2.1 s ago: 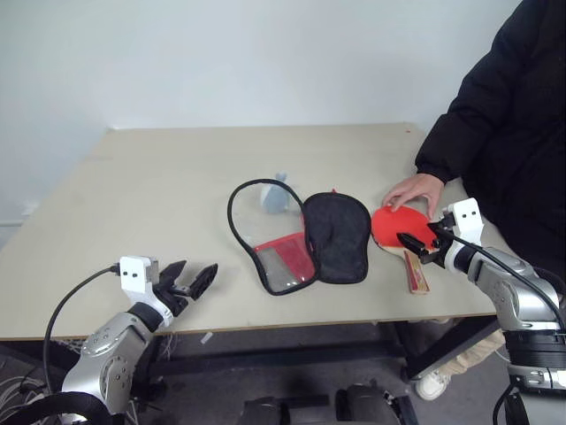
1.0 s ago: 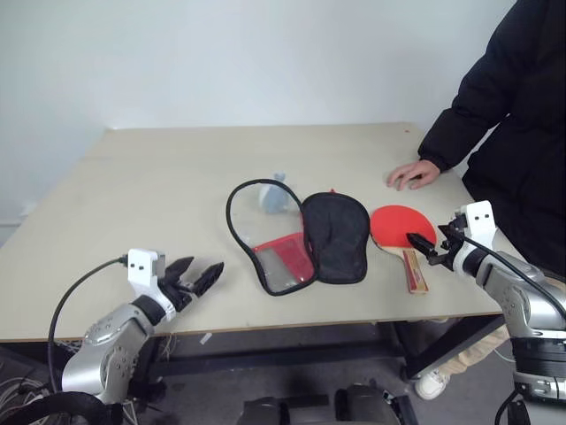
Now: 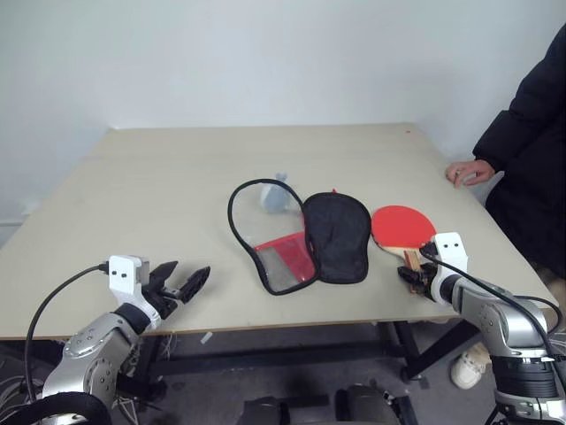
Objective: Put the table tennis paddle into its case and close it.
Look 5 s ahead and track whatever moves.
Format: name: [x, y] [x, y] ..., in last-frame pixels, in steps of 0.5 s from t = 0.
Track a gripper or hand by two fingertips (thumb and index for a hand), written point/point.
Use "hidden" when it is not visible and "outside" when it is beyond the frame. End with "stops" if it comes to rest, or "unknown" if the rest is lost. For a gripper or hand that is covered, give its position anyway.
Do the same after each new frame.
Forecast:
red table tennis paddle: [405, 239] [398, 233] [383, 217] [339, 222] [324, 222] [328, 223] [334, 222] stops
black and red paddle case: [301, 236] [291, 236] [287, 236] [287, 236] [286, 236] [289, 234] [293, 230] [291, 230] [294, 230] [294, 230] [300, 228]
left gripper: [178, 261]/[210, 267] [177, 259]/[211, 264] [179, 257]/[213, 263] [182, 261]/[215, 265] [183, 263]/[215, 268] [183, 264]/[215, 268] [184, 262]/[216, 267] [184, 260]/[216, 264] [182, 256]/[213, 260] [198, 249]/[229, 256] [233, 233]/[260, 243]
right gripper: [397, 269]/[423, 260] [400, 256]/[413, 252] [382, 239]/[396, 235] [345, 243]/[357, 240] [331, 241]/[343, 238] [327, 239]/[341, 237] [328, 237]/[344, 234] [319, 231]/[346, 224] [355, 213]/[379, 204] [367, 211]/[391, 196] [373, 213]/[395, 195]
human hand: [465, 183]/[456, 187] [482, 189]/[458, 186] [487, 188]/[459, 184] [485, 187]/[460, 185] [483, 187]/[460, 185] [482, 187]/[460, 185] [481, 187]/[460, 185] [476, 185]/[456, 183] stops

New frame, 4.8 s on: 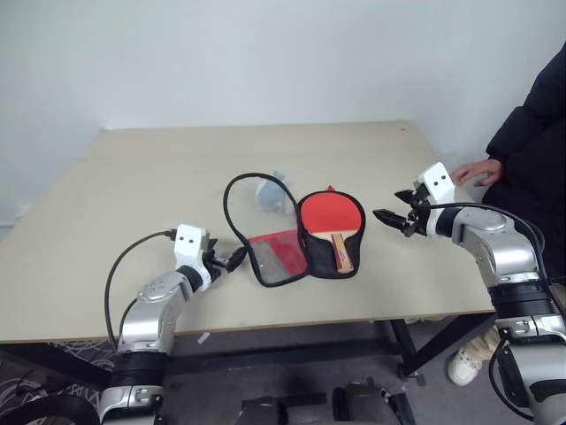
black and red paddle case: [294, 230] [309, 225] [324, 229] [333, 231] stops
left gripper: [218, 239]/[247, 247] [257, 225]/[279, 236] [292, 228]/[305, 233] [301, 234]/[308, 236] [311, 252]/[316, 254] [314, 247]/[319, 249] [310, 253]/[313, 258] [314, 251]/[316, 257] [323, 246]/[322, 253] [327, 246]/[324, 253] [323, 249]/[321, 253]
right gripper: [372, 212]/[394, 193] [374, 215]/[395, 197] [388, 209]/[411, 190] [398, 203]/[421, 185] [391, 208]/[413, 190] [387, 209]/[409, 192] [384, 212]/[406, 195] [381, 212]/[403, 196] [377, 216]/[399, 199] stops

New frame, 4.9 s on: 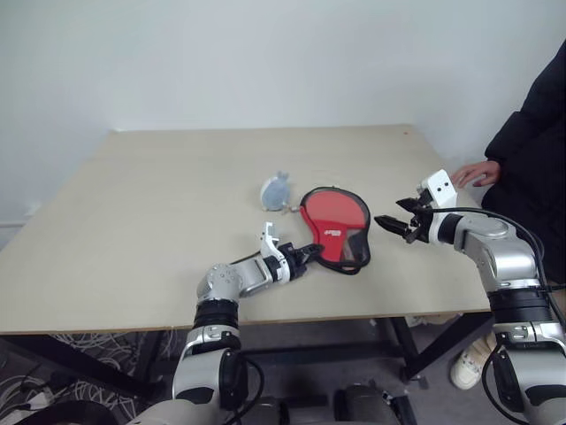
red table tennis paddle: [337, 222] [332, 231] [322, 256] [315, 269] [312, 274] [310, 279] [308, 280] [306, 280] stops
black and red paddle case: [336, 228] [331, 238] [322, 265] [315, 280] [312, 286] [308, 293] [306, 294] [304, 295] stops
blue plush whale keychain: [275, 193] [273, 193] [241, 234] [233, 256] [235, 254] [237, 253] [235, 253] [232, 253] [229, 254] stops
left gripper: [324, 246]/[322, 251] [318, 259]/[317, 264] [310, 292]/[308, 297] [297, 310]/[296, 315] [277, 321]/[279, 327] [257, 332]/[262, 338] [257, 310]/[268, 319] [275, 293]/[293, 309] [292, 276]/[317, 298] [290, 268]/[315, 293] [286, 269]/[311, 294]
right gripper: [373, 218]/[395, 202] [371, 213]/[393, 197] [366, 217]/[387, 200] [364, 218]/[385, 201] [363, 219]/[384, 202] [363, 219]/[384, 203] [343, 220]/[362, 201] [311, 224]/[326, 202] [280, 228]/[290, 203] [254, 243]/[258, 218] [238, 248]/[244, 223]

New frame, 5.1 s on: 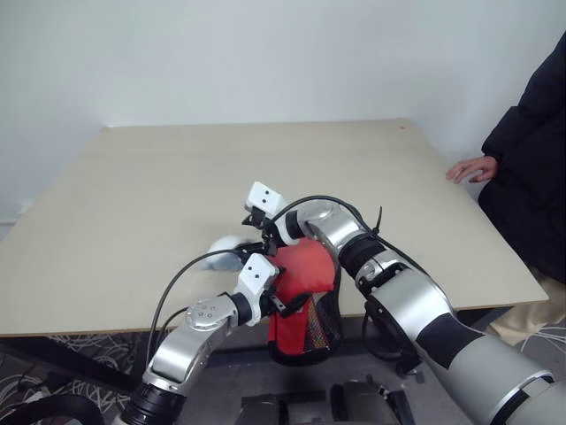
right gripper: [235, 249]/[242, 223] [239, 254]/[243, 228] [243, 257]/[248, 234] [245, 256]/[249, 242] [241, 252]/[248, 242] [242, 255]/[248, 244] [243, 257]/[248, 246] [240, 257]/[245, 229] [238, 257]/[243, 227] [238, 247]/[241, 233] [237, 245]/[244, 228]

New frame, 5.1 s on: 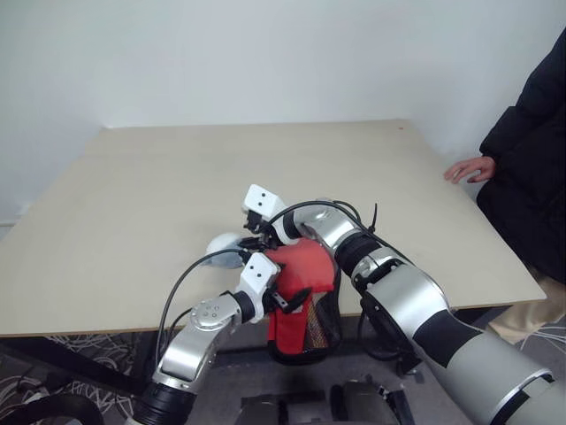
blue plush whale keychain: [226, 251] [226, 251] [226, 251] [225, 251] [225, 249] [226, 245] [235, 234] [244, 222] [251, 214] [259, 208] [270, 203]
left gripper: [286, 265]/[311, 288] [281, 264]/[307, 289] [242, 248]/[269, 279] [218, 239]/[247, 259] [218, 238]/[244, 251] [221, 236]/[241, 243] [231, 224]/[246, 231] [240, 213]/[252, 219] [249, 205]/[259, 210] [257, 199]/[267, 204] [268, 193]/[280, 198]
right gripper: [237, 244]/[244, 227] [264, 222]/[279, 197] [290, 229]/[307, 210] [283, 264]/[297, 240] [277, 277]/[292, 252] [273, 282]/[289, 256] [270, 281]/[285, 254] [266, 280]/[282, 253] stops

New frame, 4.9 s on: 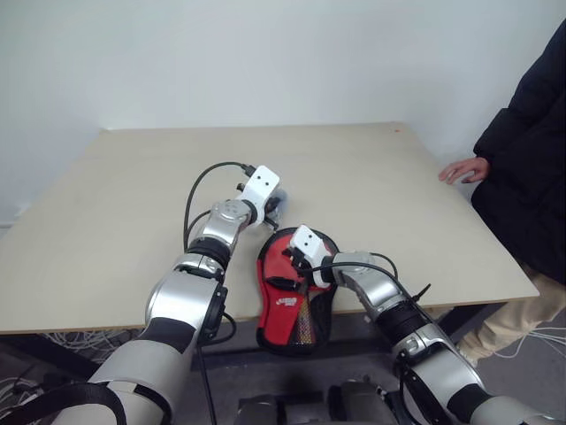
left gripper: [270, 194]/[280, 199] [262, 187]/[280, 194] [254, 180]/[280, 189] [271, 194]/[298, 215] [281, 225]/[307, 245] [282, 249]/[307, 267] [281, 253]/[305, 272] [281, 253]/[305, 271] [276, 250]/[300, 268] [249, 228]/[277, 249] [210, 187]/[241, 204]
right gripper: [265, 280]/[281, 252] [266, 280]/[282, 252] [266, 281]/[282, 252] [296, 253]/[310, 228] [303, 209]/[321, 186] [278, 203]/[297, 180] [259, 207]/[272, 185] [255, 216]/[263, 196] [264, 230]/[267, 209] [267, 235]/[274, 216] [284, 254]/[301, 232]

